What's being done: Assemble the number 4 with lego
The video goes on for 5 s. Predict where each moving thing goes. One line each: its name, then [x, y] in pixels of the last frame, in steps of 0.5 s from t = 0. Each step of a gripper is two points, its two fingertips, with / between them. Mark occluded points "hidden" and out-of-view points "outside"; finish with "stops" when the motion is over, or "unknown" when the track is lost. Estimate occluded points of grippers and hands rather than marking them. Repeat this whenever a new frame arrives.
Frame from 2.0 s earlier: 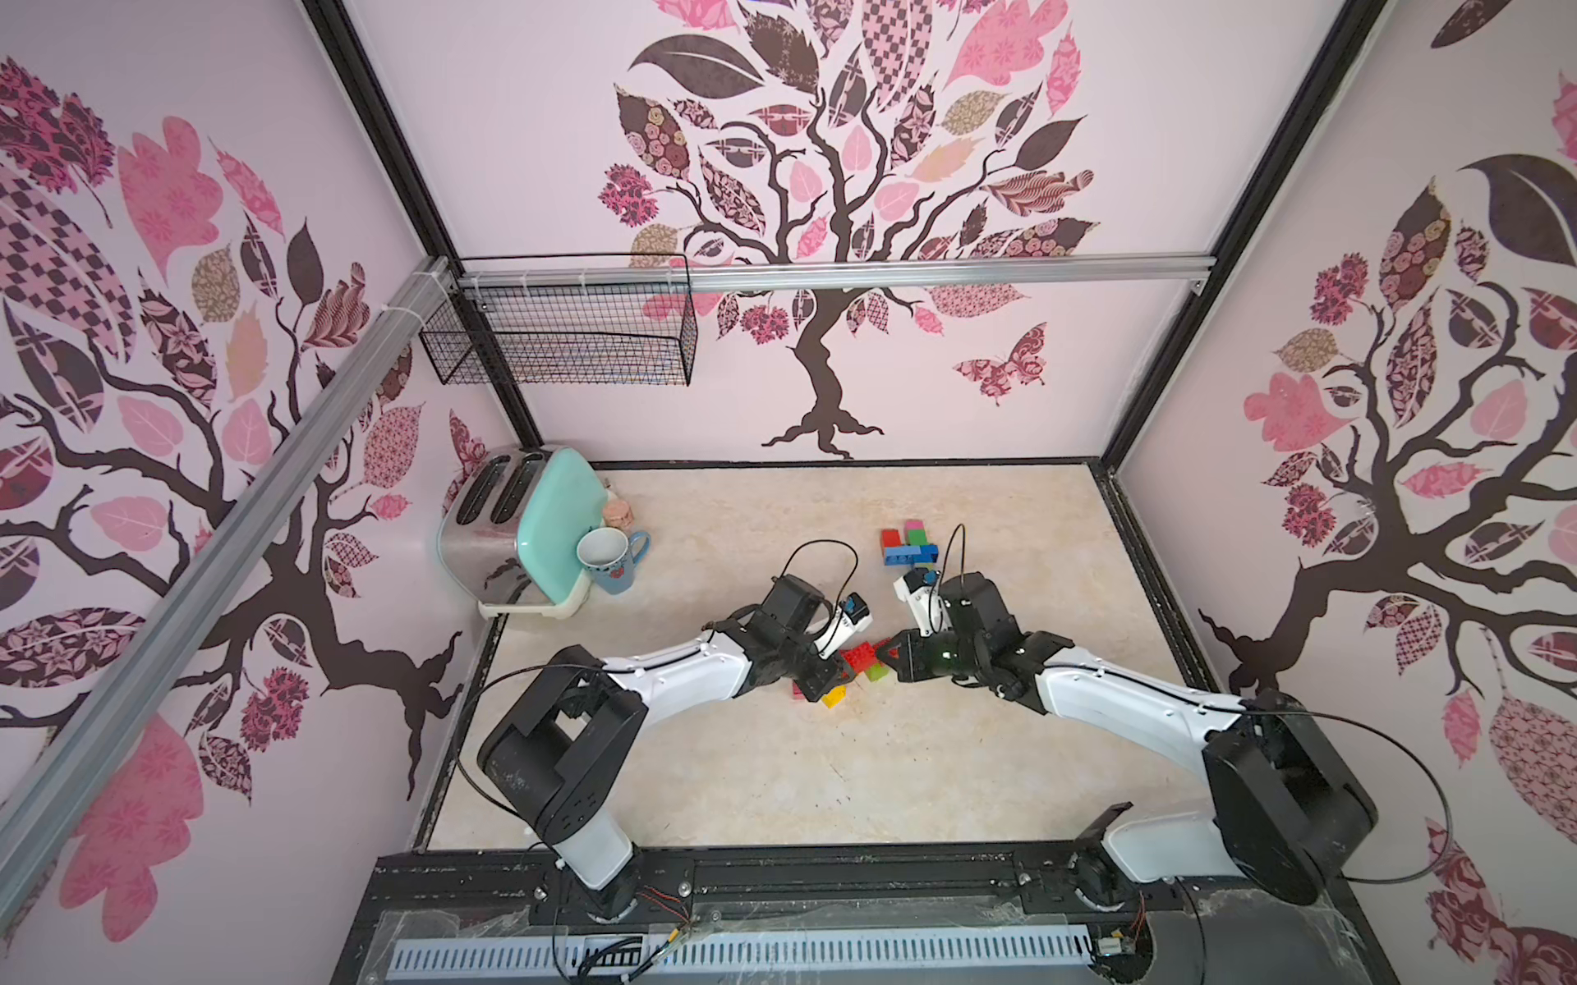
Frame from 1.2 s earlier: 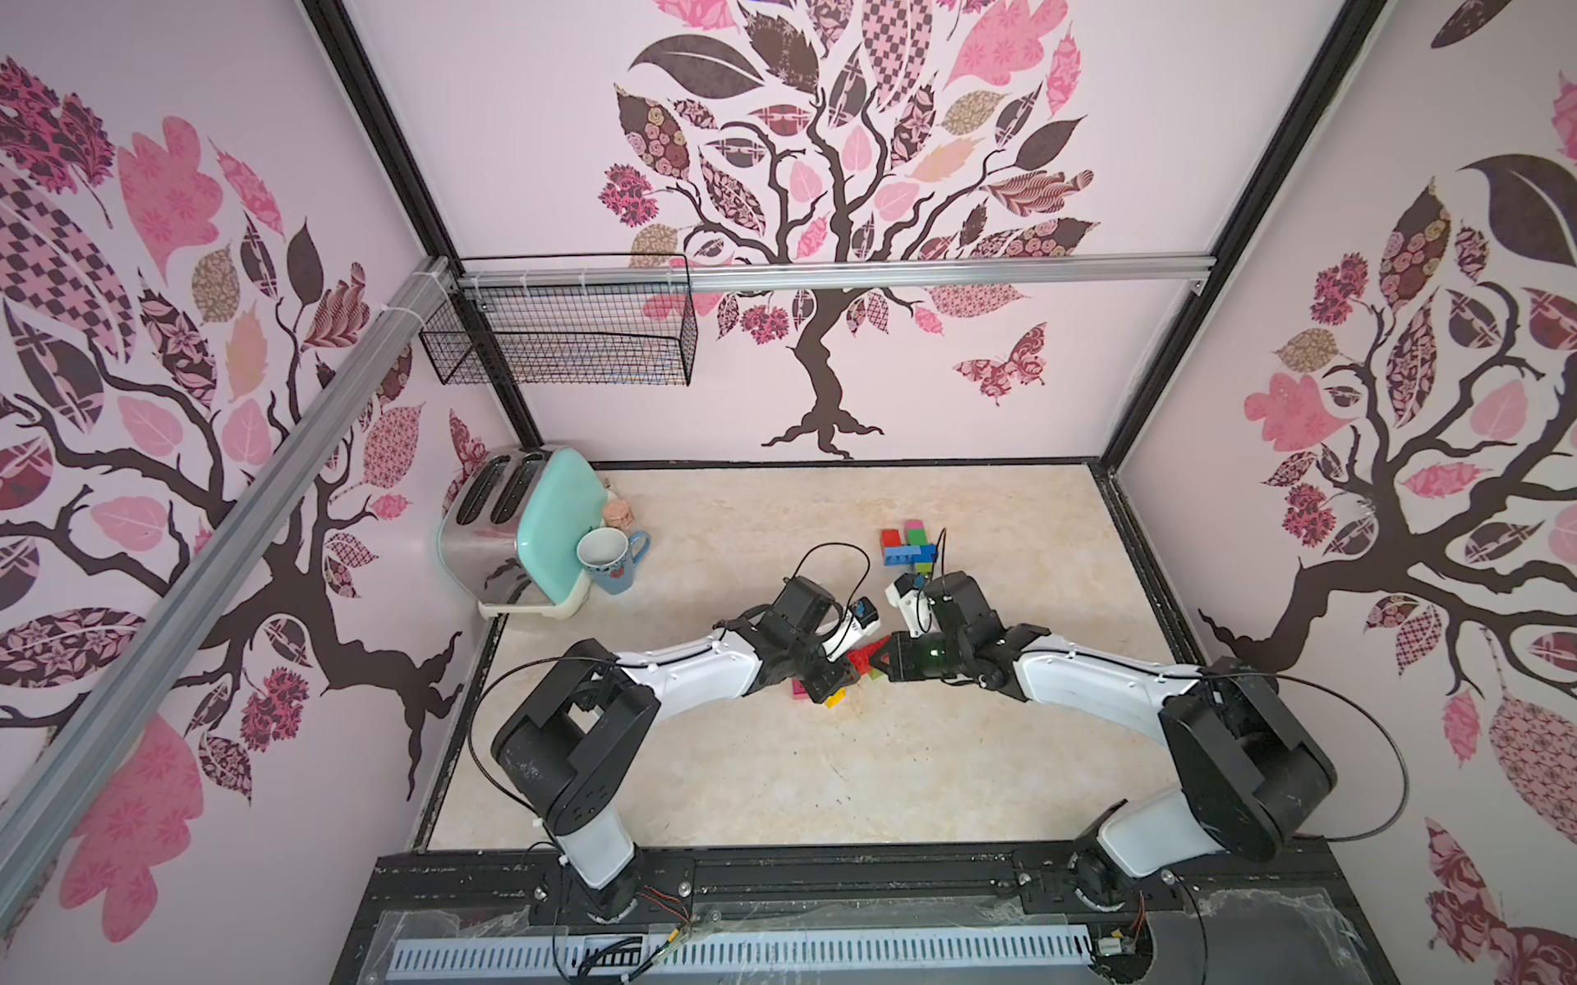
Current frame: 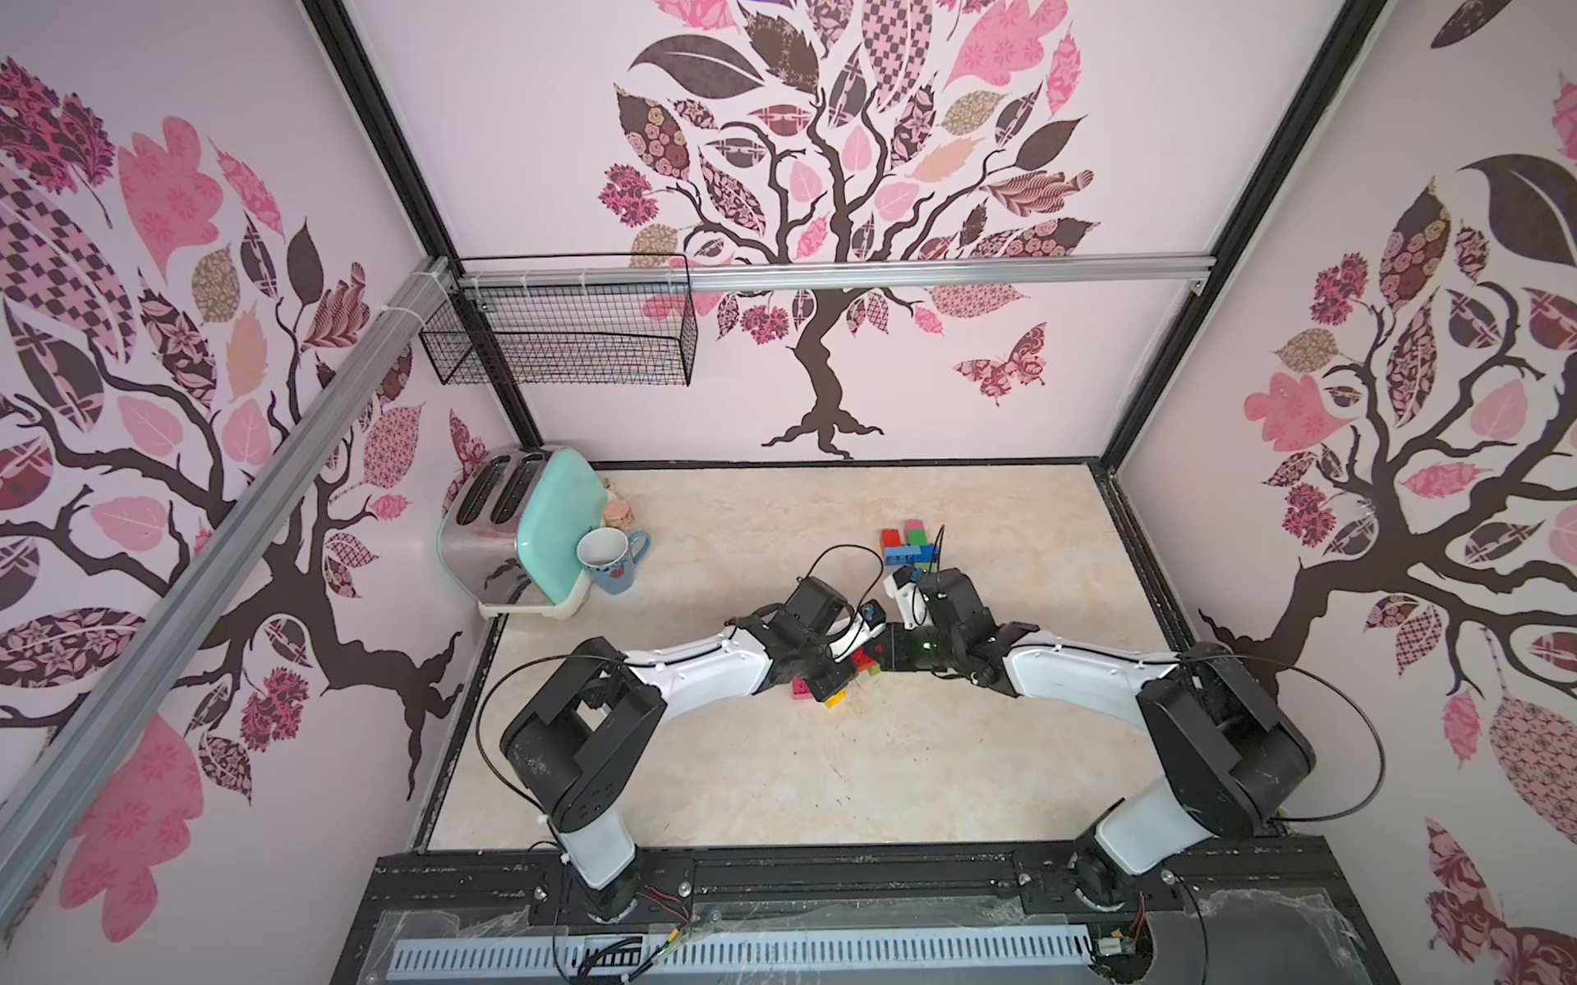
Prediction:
robot's left gripper: [840, 655]/[853, 674] [828, 638]/[848, 662] [738, 582]/[799, 598] [694, 598]/[759, 595] [700, 599]/[764, 594] [707, 632]/[769, 625] [772, 666]/[824, 664] [813, 681]/[846, 677] [830, 680]/[843, 679] [810, 670]/[826, 670] [797, 646]/[814, 650]
robot's right gripper: [867, 650]/[868, 650] [863, 641]/[874, 642] [850, 646]/[881, 638] [829, 709]/[862, 682] [819, 703]/[843, 682] [825, 700]/[840, 686] [836, 695]/[848, 679] [827, 689]/[838, 670] [823, 687]/[833, 668] [824, 703]/[850, 660] [873, 663]/[924, 636]

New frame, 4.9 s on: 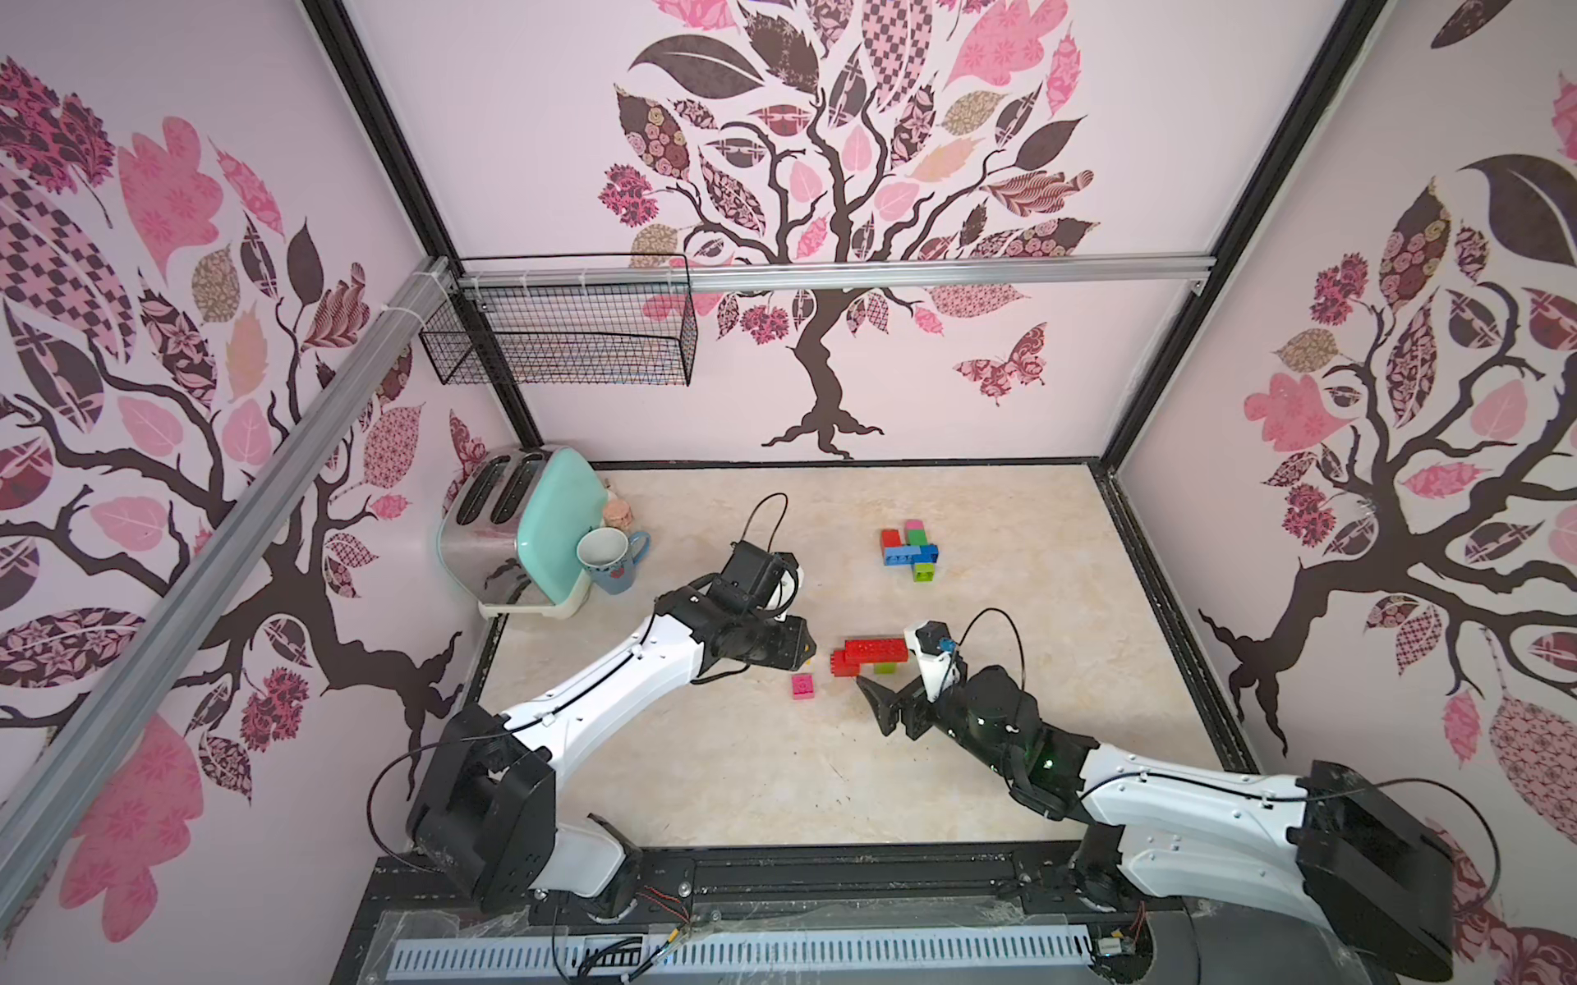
robot's left gripper: [794, 648]/[811, 650] [830, 622]/[846, 632] [876, 630]/[886, 647] stops
robot's right gripper: [859, 678]/[907, 643] [945, 609]/[1001, 615] [949, 600]/[1002, 616] [953, 600]/[993, 622] [950, 607]/[991, 626] stops

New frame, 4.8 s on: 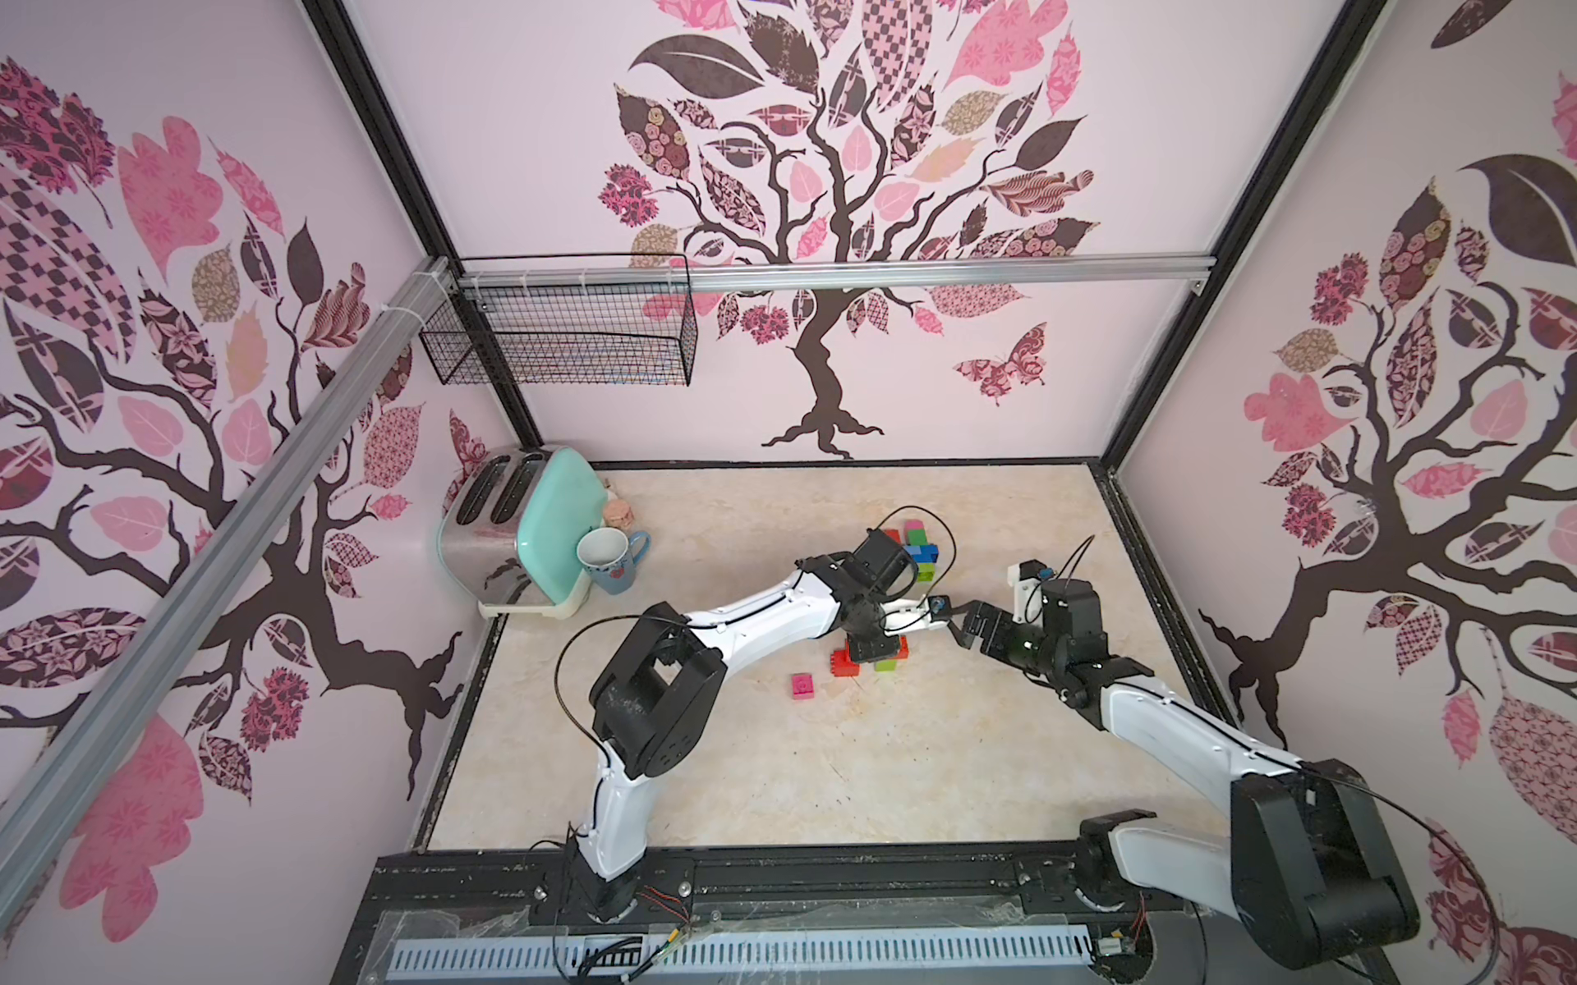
yellow lego brick: hidden hidden hidden hidden hidden [890, 643] [890, 645] [890, 648] [857, 675] stops
long red lego brick: [875, 650] [875, 650] [875, 650] [875, 650] [875, 650] [875, 650] [875, 650] [880, 662] [860, 682] stops
robot's left gripper: [884, 631]/[886, 649] [884, 635]/[886, 653] [884, 637]/[886, 654] [884, 637]/[886, 654] [885, 636]/[887, 653] [887, 634]/[890, 657] [885, 637]/[889, 661] [875, 637]/[880, 665] [824, 623]/[845, 649] [781, 649]/[810, 657] [783, 690]/[812, 694]
robot's right gripper: [944, 615]/[985, 632] [943, 613]/[984, 629] [929, 621]/[947, 633] [908, 627]/[908, 628] [893, 627]/[893, 628] [893, 627]/[894, 628] [892, 628]/[893, 629] [889, 619]/[894, 628] [899, 608]/[916, 622] [905, 612]/[937, 626] [906, 611]/[939, 625]

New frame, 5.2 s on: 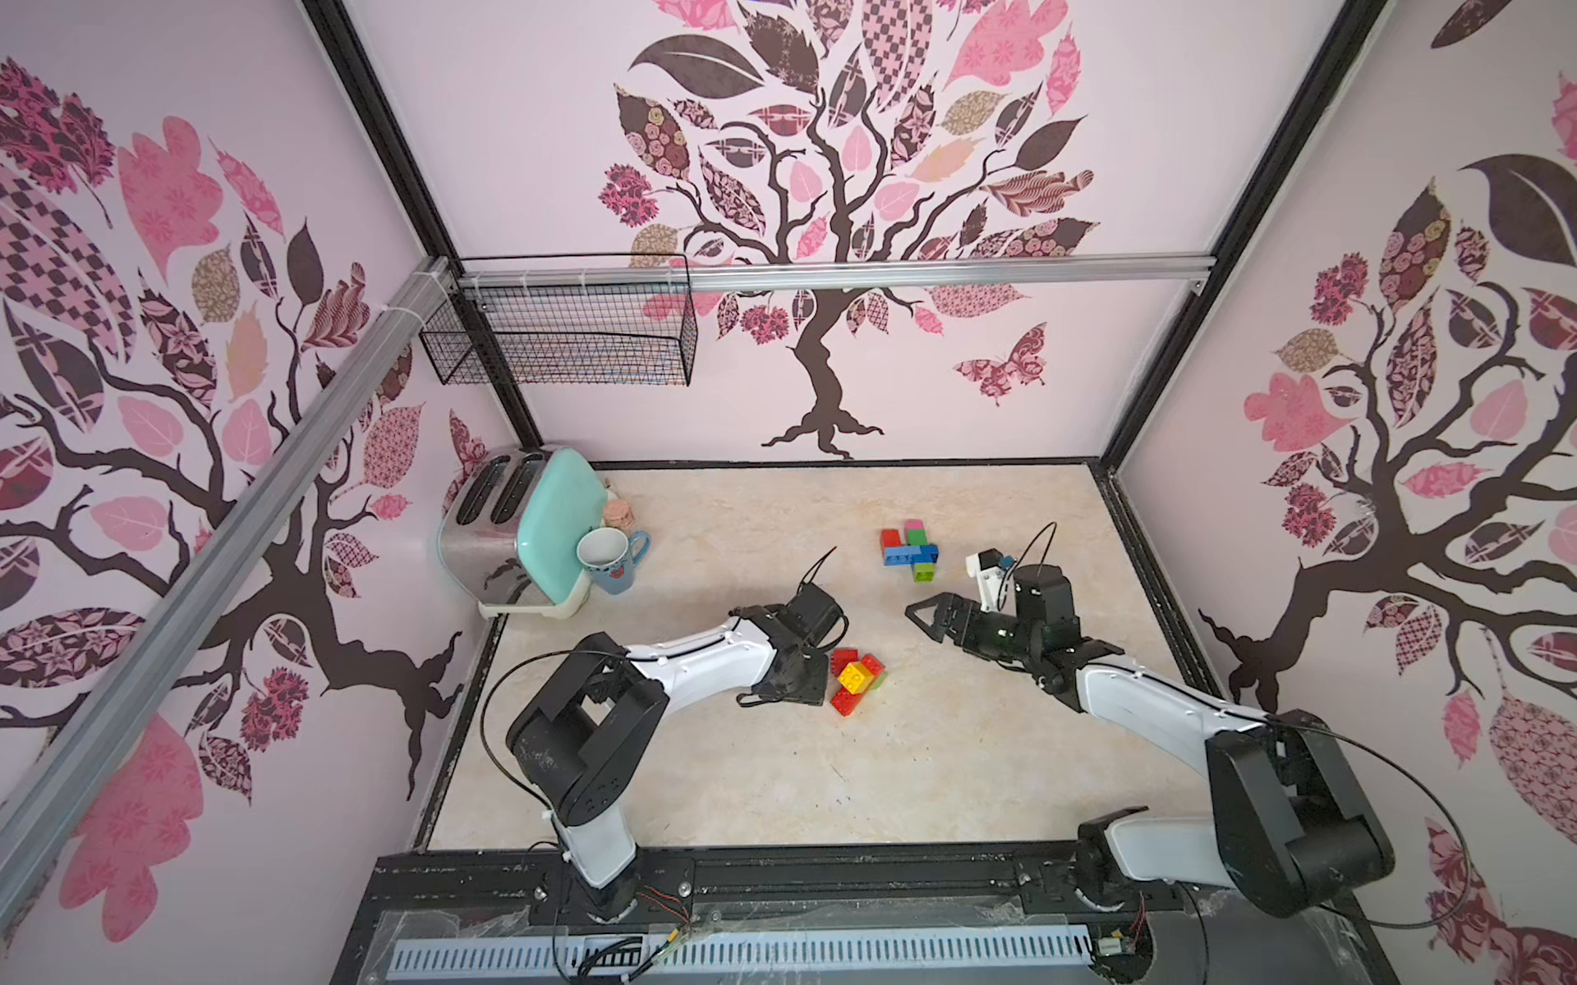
robot's left gripper: [787, 688]/[816, 691] [790, 675]/[825, 681] [793, 680]/[829, 685] [802, 680]/[830, 690] [809, 646]/[822, 653] [841, 624]/[850, 639] [851, 624]/[860, 639] [784, 601]/[829, 642] [615, 616]/[688, 602] [569, 642]/[640, 612] [577, 647]/[644, 616]
robot's right gripper: [906, 611]/[939, 625] [904, 613]/[937, 626] [903, 614]/[936, 627] [901, 617]/[935, 629] [873, 625]/[903, 630] [850, 623]/[866, 622] [842, 628]/[850, 627] [821, 623]/[828, 620] [758, 656]/[766, 642] [767, 659]/[770, 643] [773, 673]/[772, 659]

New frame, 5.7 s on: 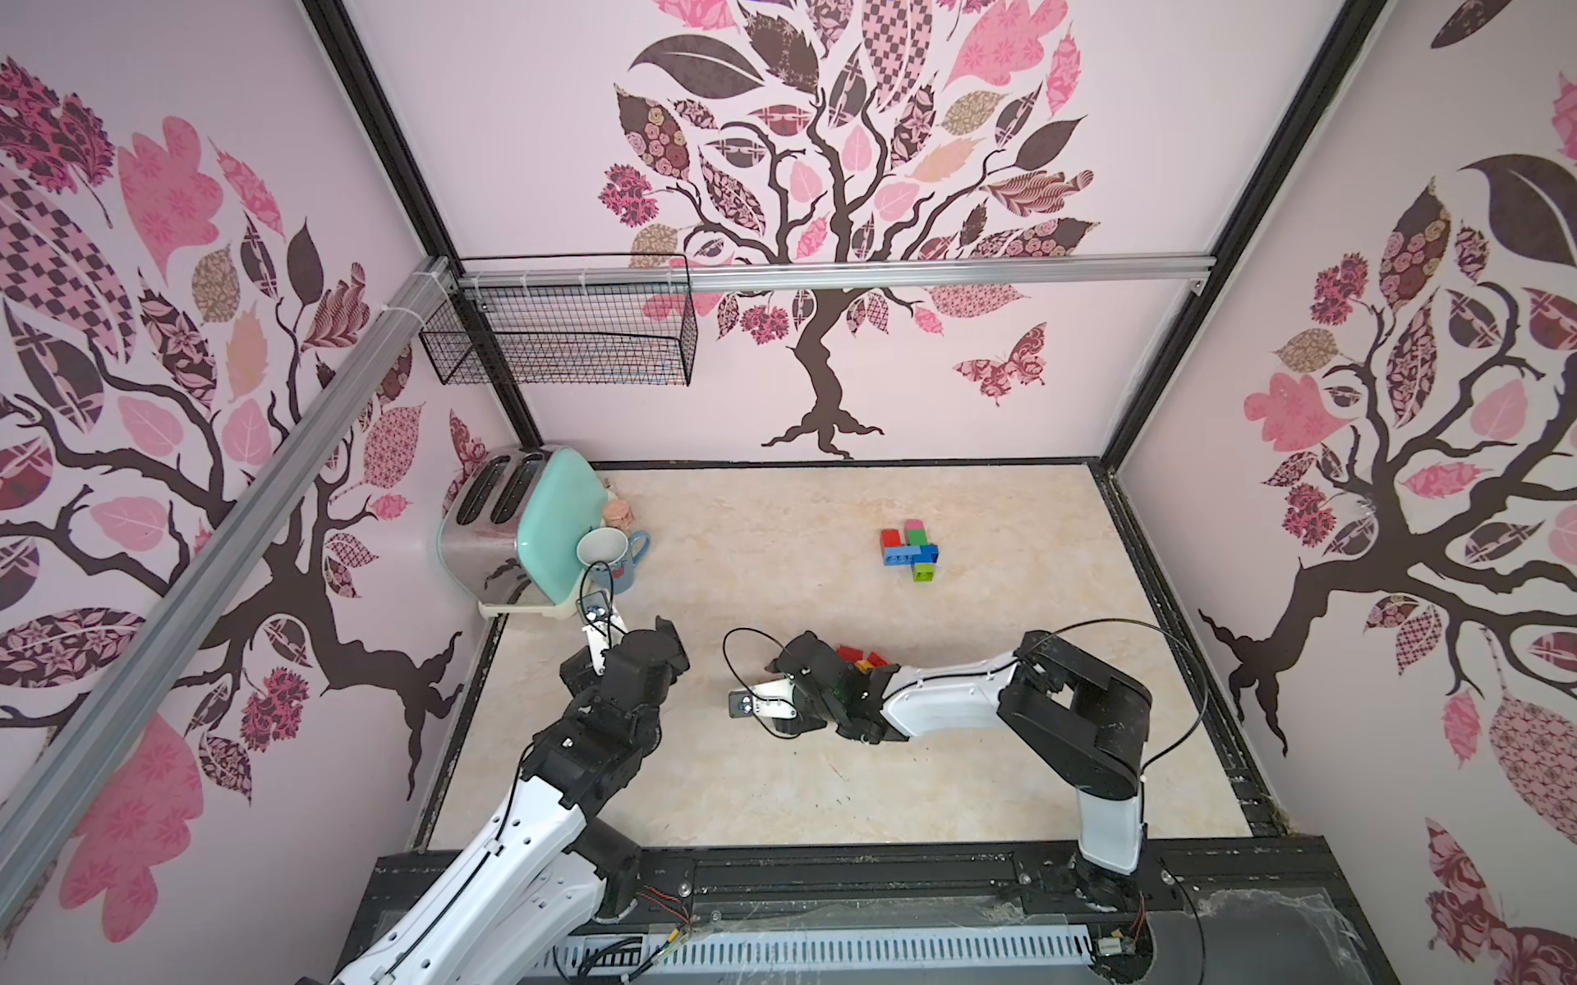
long red lego brick: [865, 682] [865, 682] [865, 682] [865, 682] [867, 682] [859, 683] [839, 693] [837, 705] [845, 701] stops
lime green lego brick: hidden hidden [880, 685] [880, 685] [879, 685] [877, 685] hidden [848, 717] [855, 713] stops
robot's left gripper: [592, 647]/[659, 621] [630, 641]/[695, 625] [787, 637]/[835, 659] [846, 675]/[874, 702] [862, 669]/[879, 684] [847, 665]/[860, 679] [834, 678]/[842, 696] [849, 684]/[853, 703] [857, 680]/[860, 698] [864, 666]/[870, 696] [833, 576]/[868, 627]
robot's right gripper: [770, 708]/[768, 670] [767, 720]/[776, 652] [885, 583]/[931, 570] [914, 592]/[959, 602] [917, 588]/[963, 596] [917, 593]/[962, 600] [904, 630]/[933, 637] [903, 645]/[925, 656] [913, 652]/[942, 668] [914, 652]/[945, 667] [898, 628]/[927, 633]

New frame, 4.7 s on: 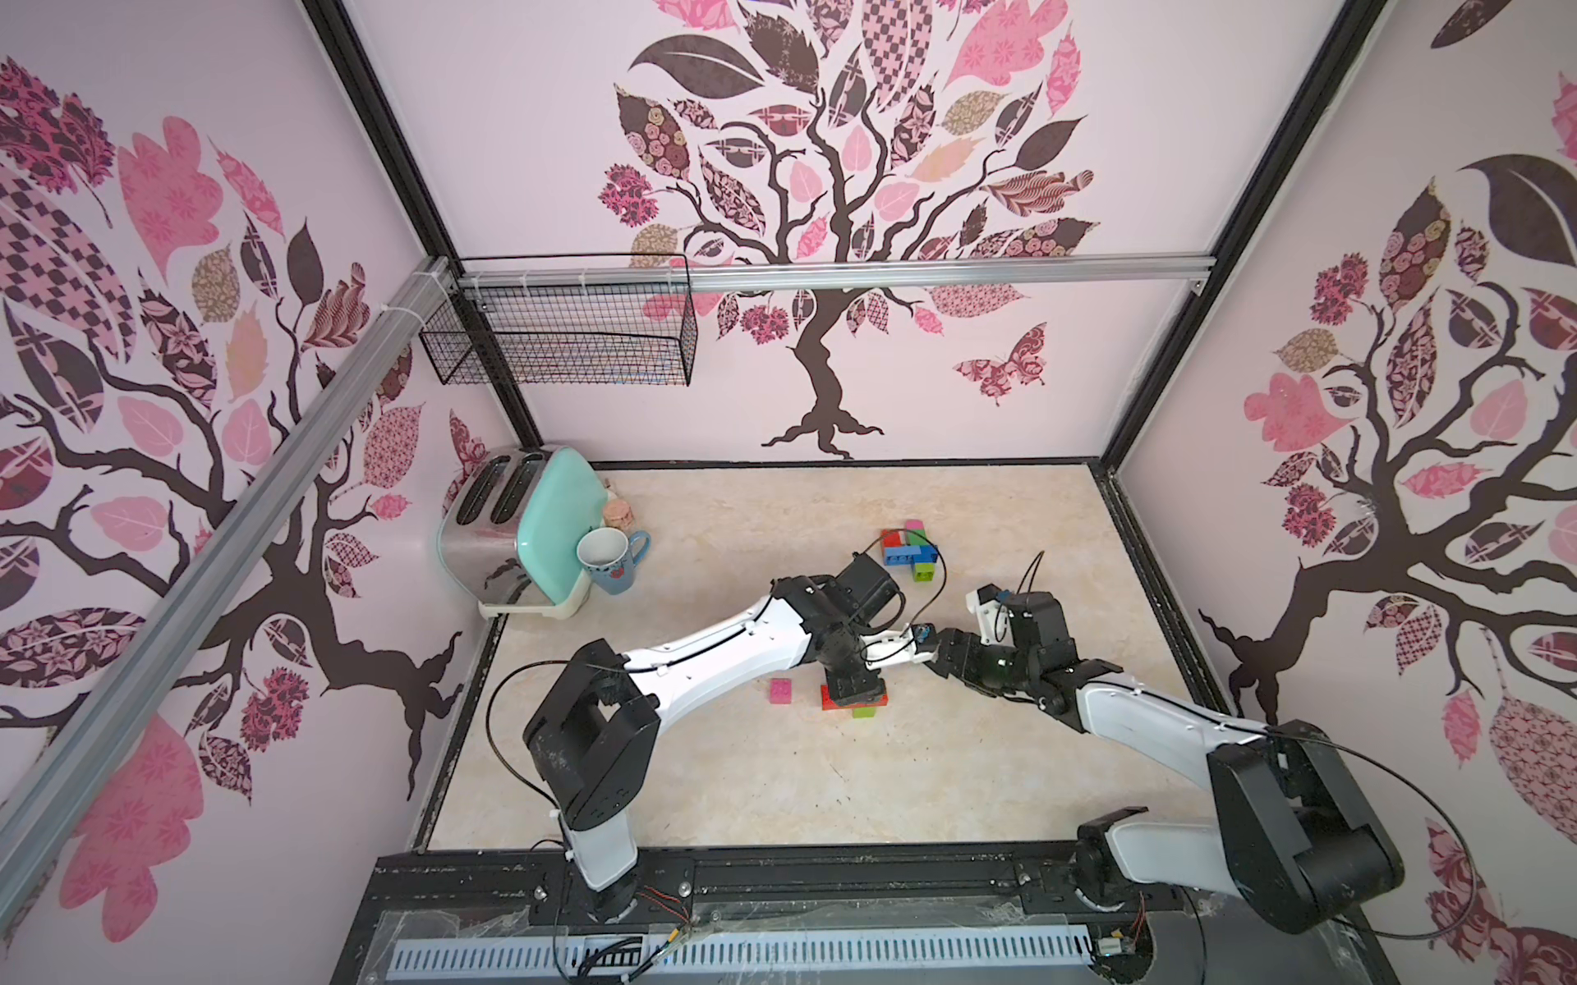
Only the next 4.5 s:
pink lego brick: [779, 692] [779, 692] hidden hidden hidden hidden [835, 598] hidden hidden hidden
robot's left gripper: [867, 663]/[873, 697] [738, 538]/[799, 565] [534, 638]/[594, 594] [562, 653]/[621, 614] [566, 652]/[625, 615] [577, 651]/[635, 615] [671, 656]/[727, 636] [720, 677]/[776, 667] [734, 692]/[788, 683] [744, 694]/[798, 686]
robot's right gripper: [915, 650]/[946, 665] [834, 623]/[866, 604] [767, 702]/[784, 656] [775, 707]/[781, 667] [775, 706]/[778, 682] [771, 702]/[774, 682] [842, 608]/[856, 595] [864, 659]/[884, 656] [864, 666]/[886, 664] [855, 675]/[876, 673]

